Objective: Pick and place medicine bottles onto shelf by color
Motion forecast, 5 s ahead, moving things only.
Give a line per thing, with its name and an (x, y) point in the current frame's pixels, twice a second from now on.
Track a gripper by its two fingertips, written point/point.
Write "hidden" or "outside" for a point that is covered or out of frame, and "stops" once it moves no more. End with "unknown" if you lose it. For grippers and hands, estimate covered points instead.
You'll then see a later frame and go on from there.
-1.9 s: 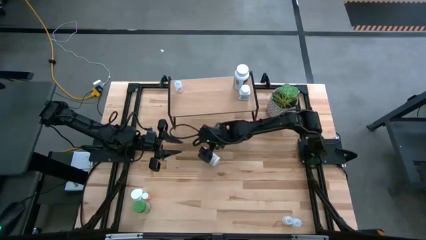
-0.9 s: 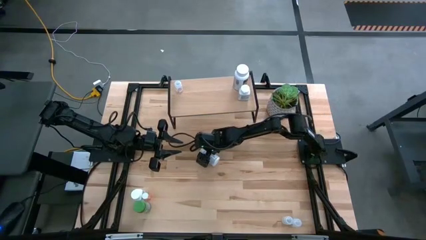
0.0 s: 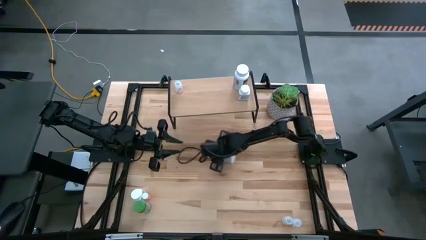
white medicine bottle: (228, 158) (224, 154) (219, 125) (219, 102) (223, 95) stops
robot's right gripper: (216, 156)/(218, 149) (223, 161)/(225, 154) (214, 124)/(219, 117) (213, 97)/(221, 94) (219, 92)/(227, 89) (221, 92)/(230, 90) (221, 93)/(230, 90) (220, 93)/(230, 91) (221, 93)/(231, 91) (220, 94)/(234, 91) (222, 96)/(238, 93)

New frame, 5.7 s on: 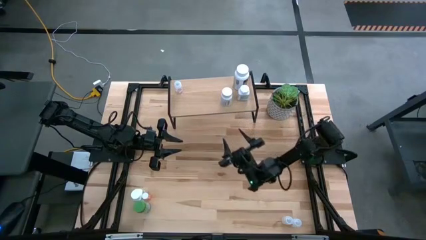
robot's left gripper: (183, 142)/(182, 150) (183, 142)/(182, 150) (183, 144)/(182, 151) (183, 146)/(181, 154) (183, 144)/(181, 152) (183, 153)/(180, 162) (185, 152)/(181, 165) (173, 136)/(178, 146) (151, 136)/(160, 142) (148, 138)/(157, 144) (149, 141)/(157, 148)
robot's right gripper: (224, 138)/(239, 129) (190, 176)/(191, 159) (204, 188)/(200, 171) (231, 161)/(232, 146) (235, 155)/(237, 141) (235, 153)/(237, 138) stops

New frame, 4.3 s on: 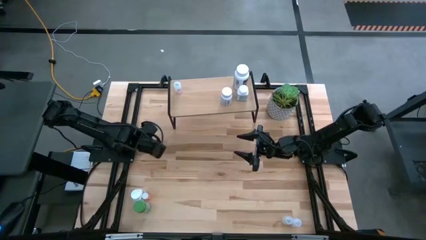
robot's left gripper: (150, 138)/(159, 144) (148, 141)/(157, 147) (149, 141)/(157, 148) (150, 152)/(152, 163) (149, 146)/(147, 157) (146, 147)/(144, 158) (147, 148)/(144, 158) (148, 147)/(145, 158) (147, 149)/(145, 156) (150, 151)/(148, 159) (172, 149)/(171, 157)

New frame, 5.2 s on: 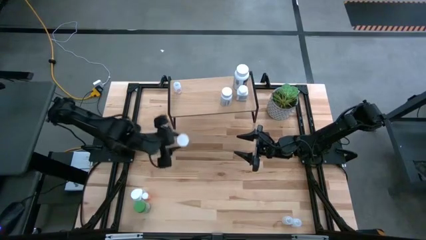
orange pill bottle with white cap: (181, 141) (188, 120) (183, 100) stops
robot's left gripper: (183, 135)/(184, 145) (189, 114)/(194, 121) (182, 98)/(188, 102) (182, 97)/(189, 101) (183, 97)/(189, 101) (182, 96)/(190, 101) (178, 97)/(186, 103) (185, 121)/(187, 130) (186, 141)/(187, 153) (184, 146)/(182, 159) (184, 146)/(183, 160)

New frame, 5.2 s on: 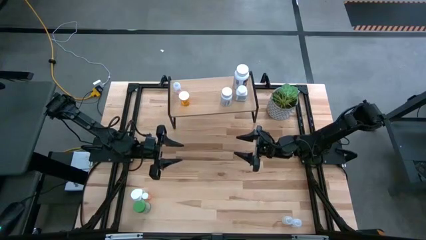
small white bottle: (287, 221) (287, 221) hidden hidden hidden hidden hidden hidden hidden (244, 153) hidden
robot's right gripper: (234, 152)/(236, 138) (247, 181)/(250, 167) (280, 220)/(293, 212) (281, 221)/(295, 214) (280, 223)/(294, 216) (280, 224)/(293, 217) (284, 224)/(292, 219) (285, 223)/(289, 220) (237, 200)/(240, 195) (241, 131)/(246, 127) (246, 106)/(252, 104)

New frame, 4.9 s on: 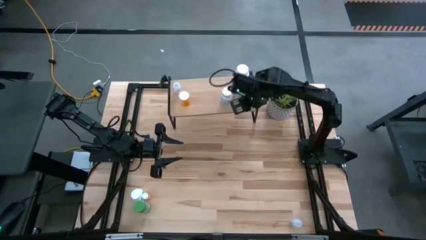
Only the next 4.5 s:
robot's right gripper: (246, 107)/(251, 105) (244, 107)/(249, 105) (245, 104)/(250, 103) (245, 103)/(251, 102) (245, 103)/(251, 101) (244, 103)/(252, 101) (244, 103)/(253, 100) (238, 127)/(244, 120) (256, 164)/(261, 155) (283, 188)/(291, 181)

